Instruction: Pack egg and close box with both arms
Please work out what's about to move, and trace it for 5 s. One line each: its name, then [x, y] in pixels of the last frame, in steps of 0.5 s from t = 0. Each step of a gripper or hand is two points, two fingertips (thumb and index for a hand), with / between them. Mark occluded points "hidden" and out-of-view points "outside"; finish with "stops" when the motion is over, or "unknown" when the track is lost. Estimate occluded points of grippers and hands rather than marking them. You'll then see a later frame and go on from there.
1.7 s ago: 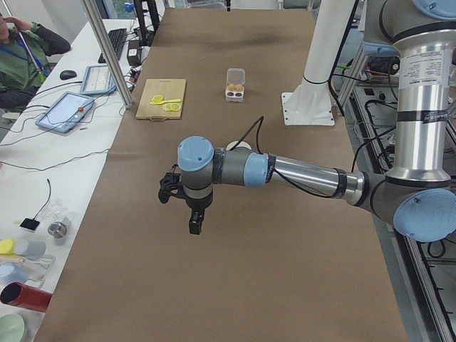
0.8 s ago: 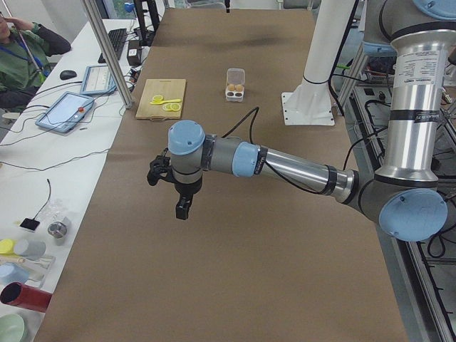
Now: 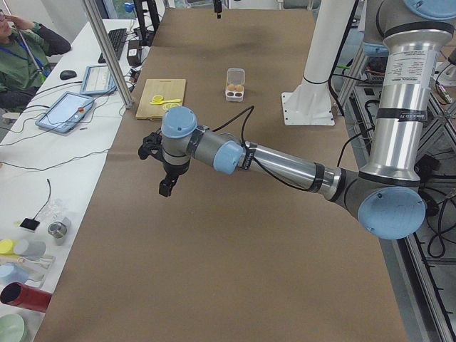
brown egg: hidden hidden hidden hidden [241, 157] [241, 157] [241, 157] [241, 157] [240, 156] [237, 152] [234, 148]
person's hand: [13, 25]/[6, 19] [13, 25]/[6, 19] [13, 25]/[6, 19] [13, 25]/[7, 20] [14, 25]/[8, 21] [15, 25]/[9, 21] [17, 28]/[11, 27] [19, 31]/[14, 32] [21, 33]/[16, 37] [20, 32]/[15, 34] [19, 31]/[14, 31]
robot's left gripper: [168, 193]/[181, 173] [170, 189]/[182, 169] [187, 177]/[195, 157] [213, 158]/[214, 140] [232, 151]/[230, 135] [240, 154]/[237, 139] [242, 157]/[240, 144] [244, 159]/[241, 147] [243, 161]/[241, 151] [241, 160]/[240, 153] [235, 153]/[234, 145]
robot's right gripper: [217, 20]/[215, 14] [212, 26]/[209, 20] [211, 37]/[207, 30] [212, 45]/[209, 37] stops

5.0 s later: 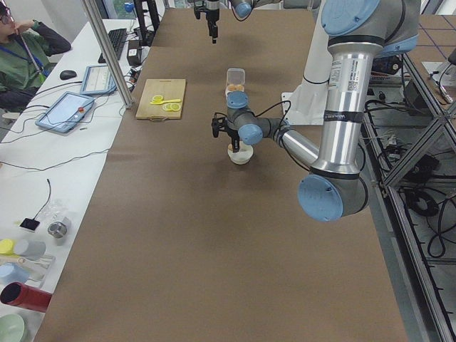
brown egg: [234, 148] [224, 124] [214, 100] [217, 92] [225, 89] [232, 84] [234, 86] [235, 88] [236, 90] stops
person's hand: [19, 31]/[14, 31] [20, 31]/[15, 31] [20, 31]/[15, 31] [20, 31]/[15, 31] [20, 31]/[15, 31] [20, 31]/[15, 31] [20, 31]/[15, 31] [20, 31]/[15, 31] [20, 31]/[14, 30] [18, 29]/[12, 26] [16, 27]/[9, 23]
robot's left gripper: [234, 151]/[234, 144] [222, 124]/[224, 117] [213, 102]/[217, 94] [216, 96]/[220, 90] [224, 94]/[230, 89] [231, 86]/[237, 82] [232, 89]/[238, 84] [235, 90]/[241, 86] [235, 89]/[241, 85] [235, 89]/[241, 84] [233, 91]/[245, 82]

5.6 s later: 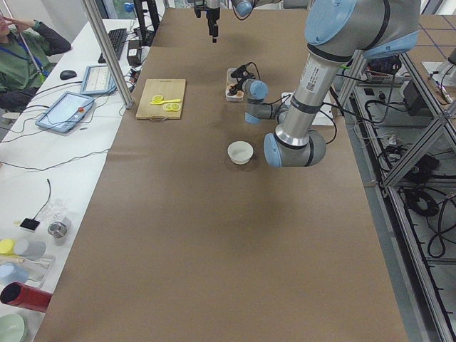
person's hand: [14, 26]/[5, 20] [16, 27]/[8, 23] [18, 29]/[10, 26] [19, 30]/[12, 28] [19, 30]/[13, 28] [19, 30]/[13, 29] [19, 28]/[14, 26] [20, 23]/[14, 19] [17, 24]/[10, 18] [14, 28]/[6, 20] [11, 30]/[2, 21]
robot's left gripper: [232, 87]/[243, 77] [225, 86]/[235, 75] [211, 88]/[221, 75] [194, 102]/[203, 87] [188, 120]/[194, 102] [187, 125]/[193, 107] [181, 127]/[187, 108] [164, 144]/[170, 124] [152, 175]/[162, 154] [167, 224]/[179, 201] [193, 248]/[202, 223]
robot's right gripper: [212, 45]/[209, 37] [212, 45]/[210, 38] [216, 50]/[215, 45] [223, 57]/[222, 56] [231, 69]/[231, 69] [236, 81]/[236, 81] [229, 78]/[229, 78] [216, 67]/[216, 67] [204, 48]/[205, 43] [199, 31]/[200, 22] [208, 18]/[208, 10]

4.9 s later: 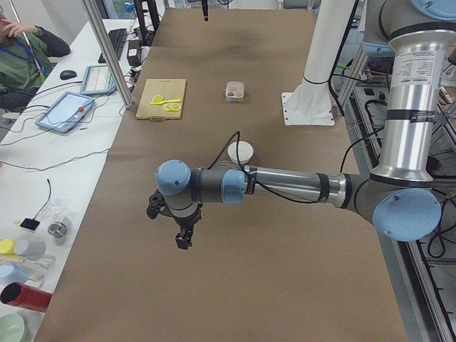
person's hand: [11, 31]/[2, 21] [13, 29]/[3, 20] [17, 24]/[10, 17] [20, 20]/[14, 13] [18, 19]/[12, 8] [19, 15]/[13, 4] [21, 13]/[16, 3] [26, 19]/[24, 14] [28, 18]/[22, 12] [30, 16]/[24, 11] [32, 14]/[26, 9]
robot's left gripper: [190, 245]/[199, 220] [198, 252]/[206, 226] [199, 252]/[206, 226] [195, 244]/[203, 219] stops
robot's right gripper: [206, 21]/[206, 13] [219, 11]/[219, 4] [227, 10]/[227, 3] stops

